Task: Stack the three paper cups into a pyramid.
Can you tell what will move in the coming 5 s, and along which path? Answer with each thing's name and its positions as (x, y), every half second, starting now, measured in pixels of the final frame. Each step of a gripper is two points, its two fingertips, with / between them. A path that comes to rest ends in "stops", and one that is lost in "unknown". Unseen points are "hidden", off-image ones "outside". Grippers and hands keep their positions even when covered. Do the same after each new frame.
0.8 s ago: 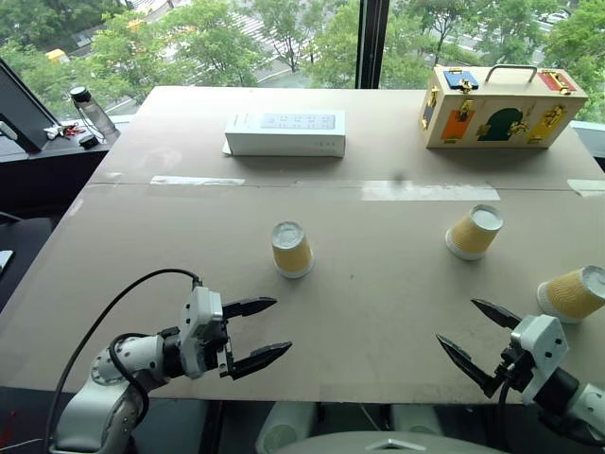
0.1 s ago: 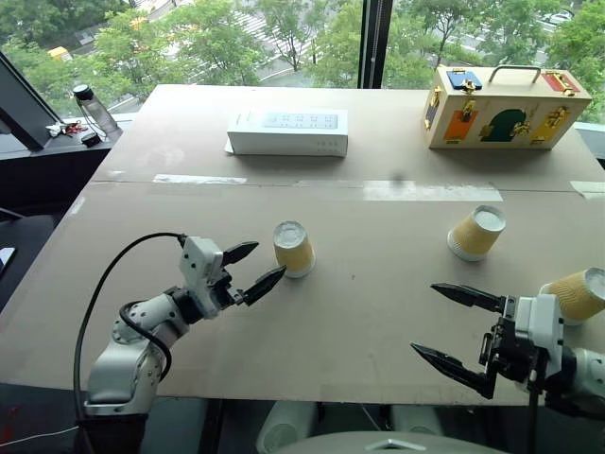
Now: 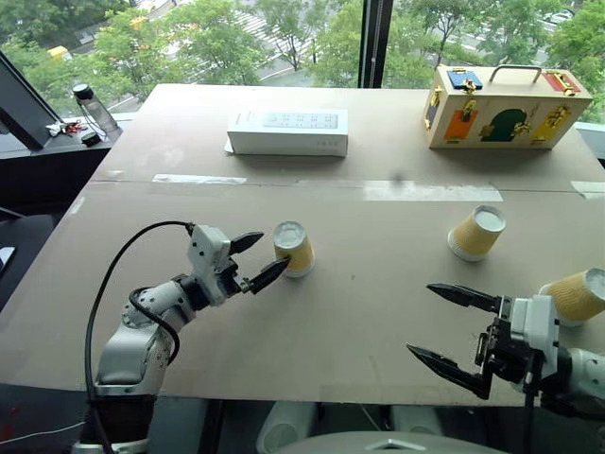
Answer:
tan paper cup: (293, 250) (326, 236) (343, 232) (340, 238) (340, 238) (340, 238) (335, 238) (333, 238) (335, 238) stops
tan paper cup: (474, 233) (474, 233) (474, 233) (474, 233) (474, 233) (476, 233) (388, 248) (377, 249) stops
left gripper: (264, 234)/(290, 256) (309, 218)/(327, 238) (336, 213)/(348, 232) (327, 217)/(343, 243) (310, 234)/(326, 271) (306, 238)/(318, 281) (269, 245)/(281, 283) (251, 257)/(262, 299) (266, 261)/(271, 309) (280, 265)/(280, 320) (296, 266)/(291, 325)
right gripper: (425, 286)/(406, 344) (435, 283)/(407, 335) (445, 283)/(410, 329) (462, 266)/(420, 306) (506, 216)/(455, 232) (502, 208)/(465, 217) (391, 221)/(371, 245) (382, 222)/(361, 247) (455, 219)/(421, 242) (527, 215)/(481, 237) (582, 230)/(531, 245)

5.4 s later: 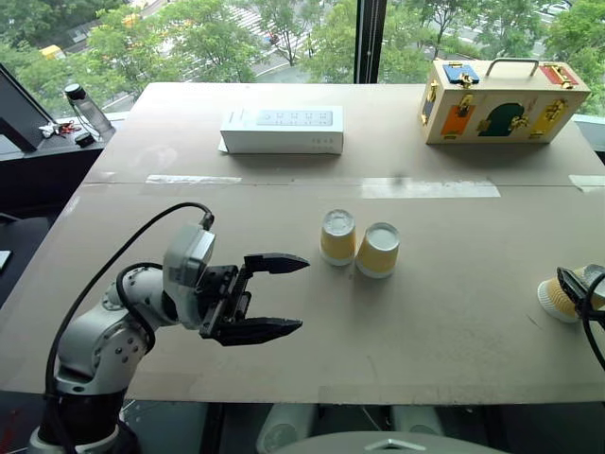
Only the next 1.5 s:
tan paper cup: (574, 293) (482, 224) (383, 201) (359, 209)
left gripper: (310, 264)/(302, 323) (284, 251)/(289, 295) (228, 264)/(241, 301) (212, 278)/(222, 317)
right gripper: (603, 265)/(558, 268) (504, 194)/(464, 214) (390, 166)/(363, 202) (359, 173)/(335, 220)

